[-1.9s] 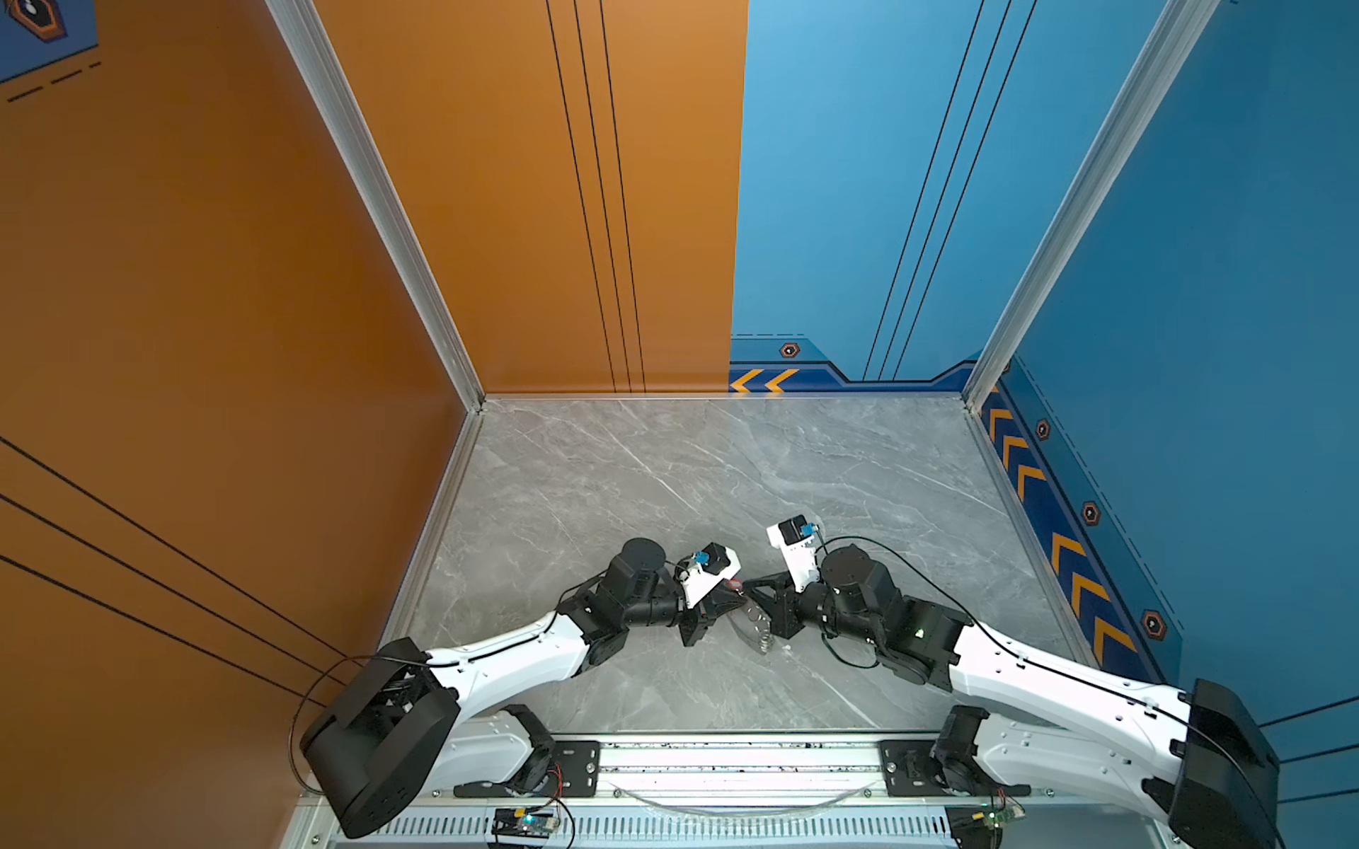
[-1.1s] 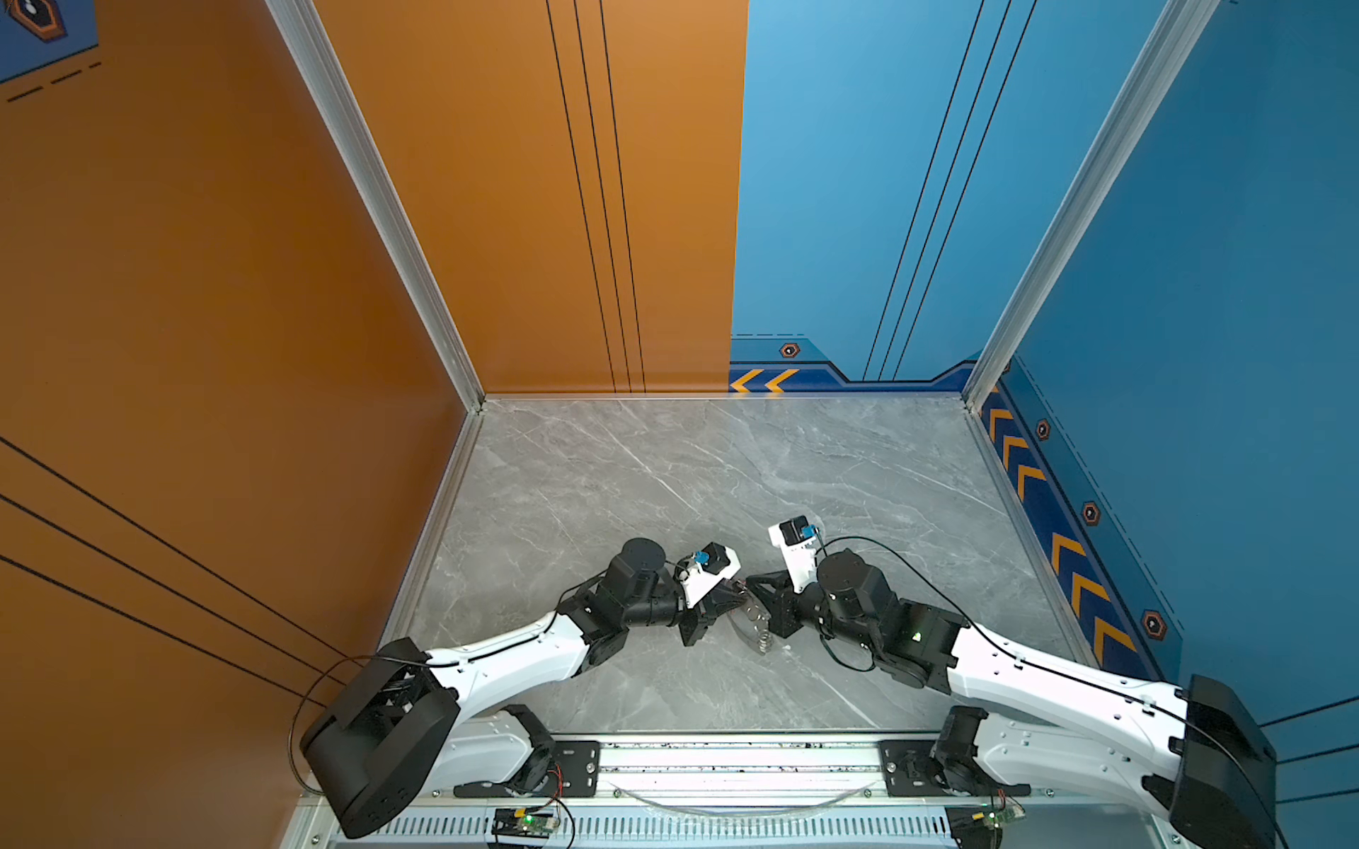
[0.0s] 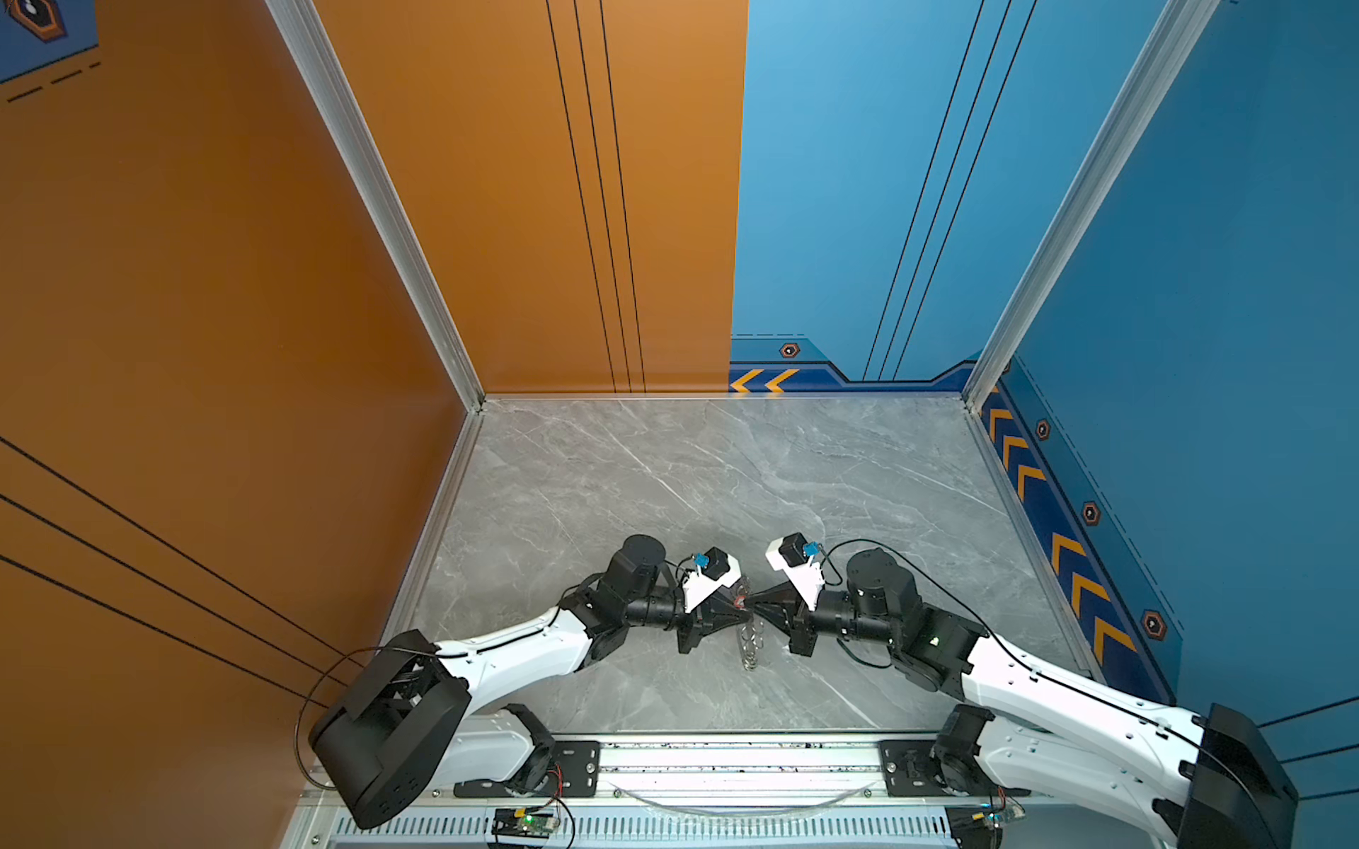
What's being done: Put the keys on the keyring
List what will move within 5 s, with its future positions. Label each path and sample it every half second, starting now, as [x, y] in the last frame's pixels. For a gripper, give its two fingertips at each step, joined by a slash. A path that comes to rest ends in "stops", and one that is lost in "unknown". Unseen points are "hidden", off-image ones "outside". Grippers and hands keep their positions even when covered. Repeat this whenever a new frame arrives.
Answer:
red-headed key: [741, 603] [745, 596] [758, 614] [753, 613] [752, 611] [752, 611] [754, 616] [756, 621] stops
robot's right gripper: [746, 603]/[746, 602] [770, 583]/[770, 583] [769, 614]/[769, 614] [758, 613]/[758, 613] [753, 606]/[753, 606] [755, 609]/[755, 609] [758, 620]/[758, 619] stops

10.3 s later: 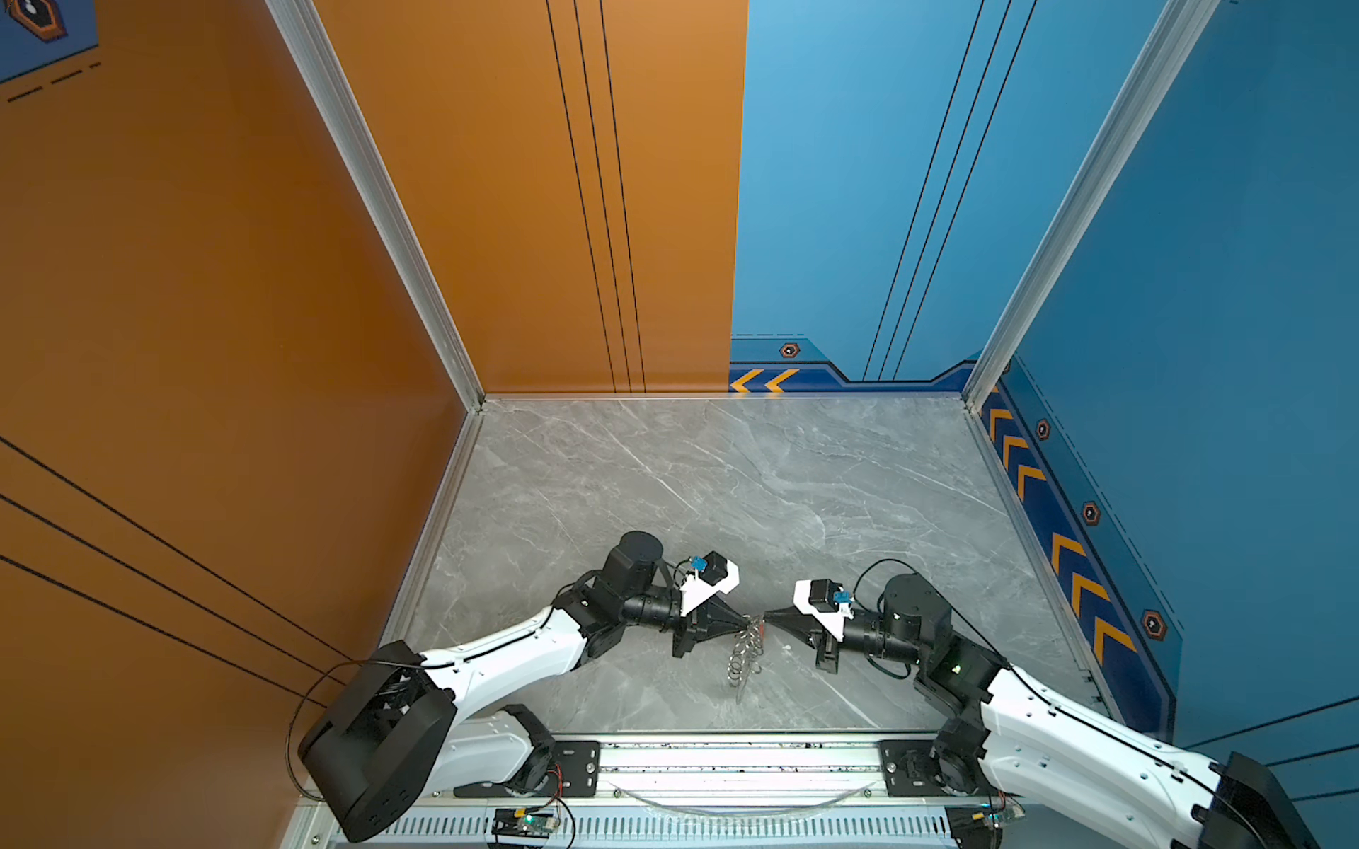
robot's right gripper: [765, 617]/[765, 616] [758, 621]/[759, 620] [754, 625]/[754, 625] [754, 619]/[754, 619] [754, 609]/[754, 608] [753, 595]/[753, 595] [768, 587]/[768, 587] [762, 603]/[763, 603] [755, 614]/[755, 613] stops

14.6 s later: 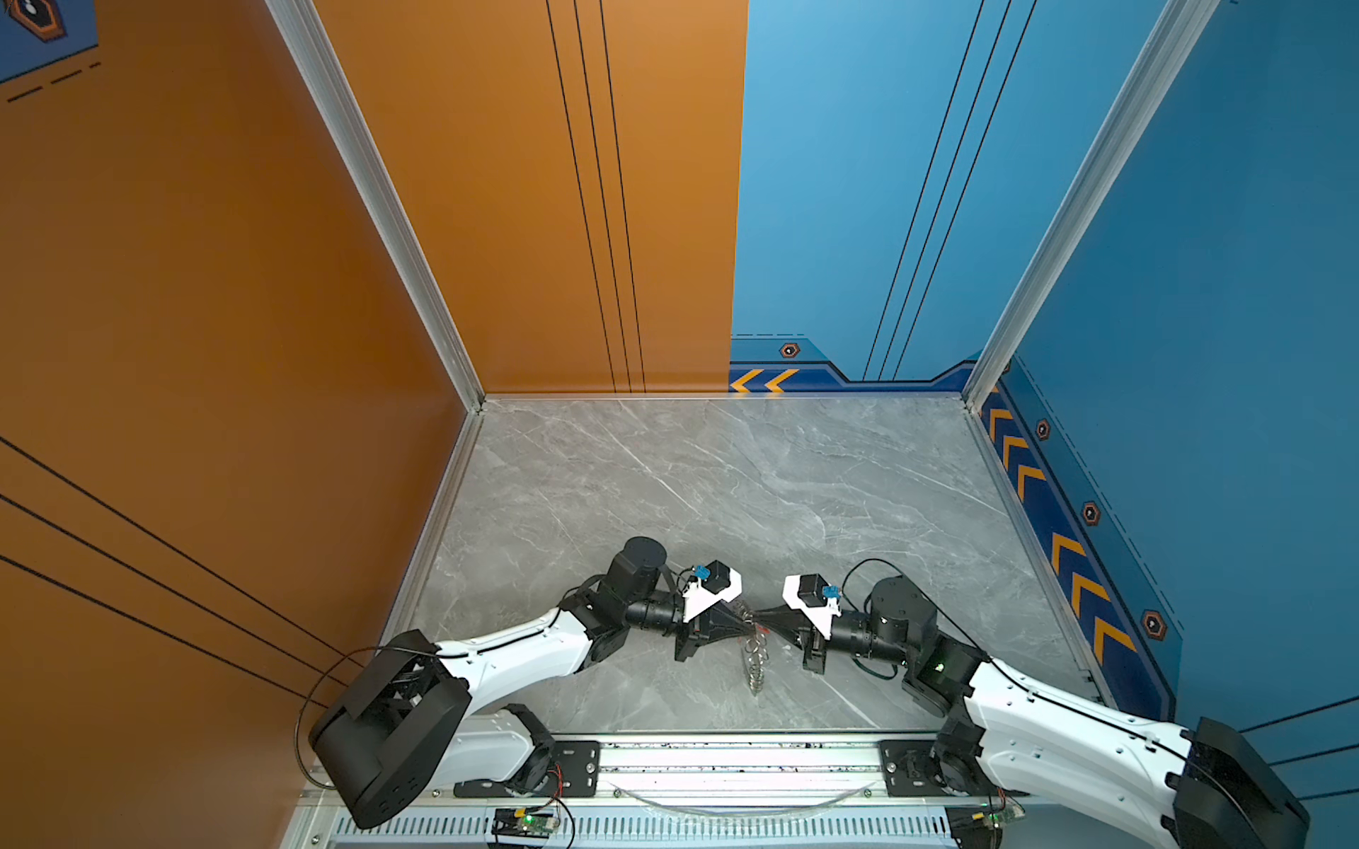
robot's right gripper: [754, 617]/[754, 616] [756, 615]/[756, 614] [754, 617]/[755, 617] [755, 617]/[755, 616] [754, 617]/[754, 616] [753, 620]/[753, 619] [755, 618]/[755, 618] [753, 621]/[753, 620] [754, 632]/[755, 631] [755, 636]/[756, 635] [767, 643]/[771, 627]

